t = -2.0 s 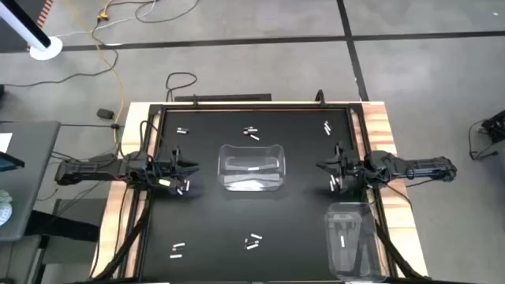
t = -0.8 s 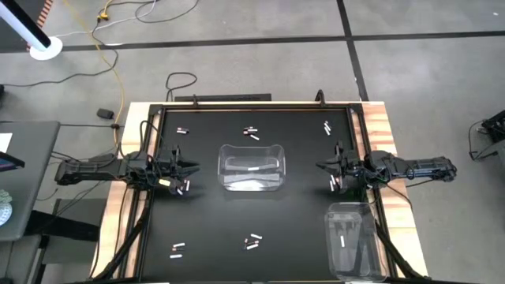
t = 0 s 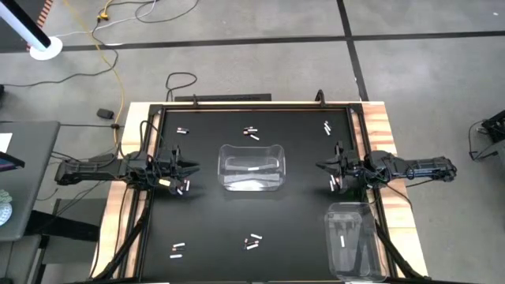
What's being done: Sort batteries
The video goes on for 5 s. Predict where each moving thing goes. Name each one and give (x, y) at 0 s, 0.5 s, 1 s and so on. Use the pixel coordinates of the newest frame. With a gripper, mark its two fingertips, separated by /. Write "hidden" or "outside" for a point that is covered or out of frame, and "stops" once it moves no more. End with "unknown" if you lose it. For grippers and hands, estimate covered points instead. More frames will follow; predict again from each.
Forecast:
robot's left gripper: (200, 166)/(199, 170) (200, 166)/(199, 170) (200, 166)/(199, 170) (200, 163)/(200, 168) (207, 153)/(208, 157) (224, 140)/(225, 144) (231, 144)/(233, 148) (228, 140)/(232, 149) (225, 135)/(230, 143) (241, 135)/(243, 144) (246, 146)/(245, 154)

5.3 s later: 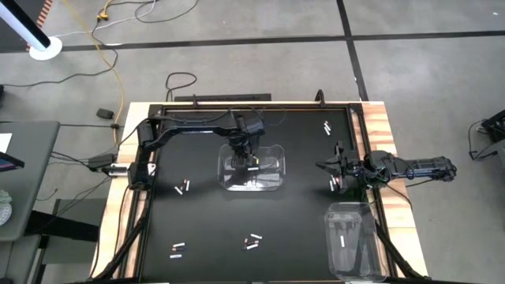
clear plastic container: (252, 168) (250, 169) (247, 167) (249, 170) (247, 173) (236, 171) (232, 172) stops
robot's left gripper: (244, 150)/(243, 158) (242, 153)/(242, 154) (236, 152)/(236, 152) (230, 157)/(230, 157) (225, 171)/(225, 171) (211, 180)/(211, 180) (214, 185)/(214, 185) (213, 187)/(214, 187) (213, 187)/(214, 187) (212, 187)/(217, 187) (212, 183)/(217, 184)

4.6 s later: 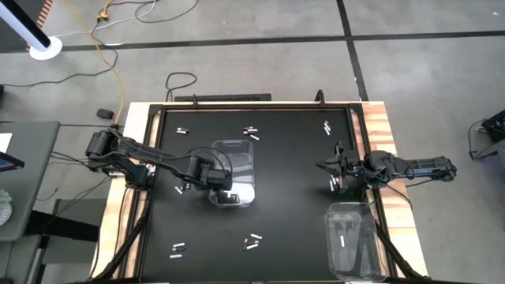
robot's left gripper: (212, 187)/(217, 187) (211, 182)/(217, 182) (210, 170)/(215, 171) (209, 171)/(214, 174) (209, 171)/(214, 174) (209, 171)/(214, 174) (210, 169)/(213, 173) (201, 160)/(204, 165) stops
robot's right gripper: (317, 165)/(317, 164) (317, 165)/(317, 164) (317, 165)/(317, 164) (317, 165)/(317, 164) (317, 165)/(317, 164) (317, 165)/(317, 164) (324, 152)/(324, 152) (308, 152)/(308, 152) (328, 167)/(329, 164) (343, 187)/(345, 179) (351, 207)/(352, 193)

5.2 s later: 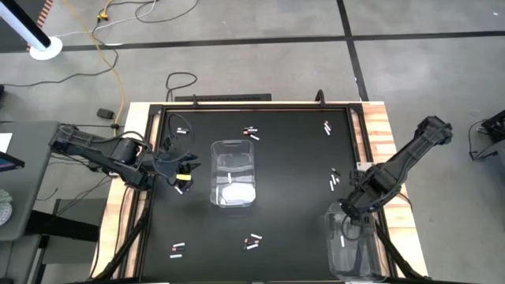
clear plastic container: (353, 241) (353, 241) (353, 241) (346, 237) (339, 233) (326, 218) (305, 187) (288, 171) (285, 171) stops
robot's right gripper: (350, 212)/(350, 199) (347, 215)/(347, 202) (349, 213)/(349, 207) (350, 211)/(350, 211) (347, 210)/(347, 210) (330, 185)/(330, 185) (302, 156)/(302, 156) (288, 147)/(288, 147) (280, 147)/(280, 147) stops

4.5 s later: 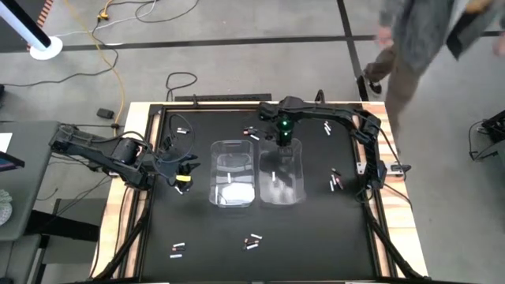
robot's right gripper: (281, 149)/(281, 149) (281, 150)/(281, 150) (283, 150)/(283, 150) (282, 152)/(282, 150) (284, 151)/(284, 148) (284, 151)/(284, 148) (282, 148)/(282, 146) (283, 147)/(283, 145) (282, 144)/(282, 142) (290, 142)/(290, 139) (304, 131)/(305, 130)

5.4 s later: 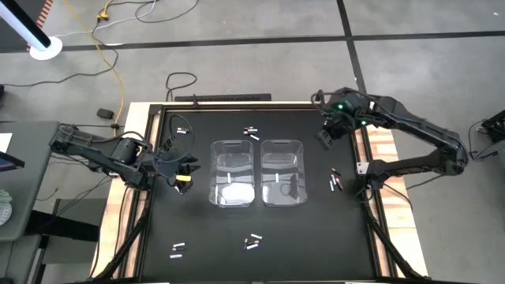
robot's left gripper: (198, 160)/(200, 166) (198, 157)/(200, 163) (195, 146)/(201, 153) (186, 132)/(193, 138) (192, 102)/(197, 108) (204, 108)/(208, 113) (210, 101)/(214, 106) stops
robot's right gripper: (314, 138)/(315, 137) (310, 141)/(311, 140) (309, 131)/(315, 126) (309, 124)/(317, 120) (305, 115)/(313, 114) (327, 116)/(335, 114) (324, 121)/(331, 120) stops

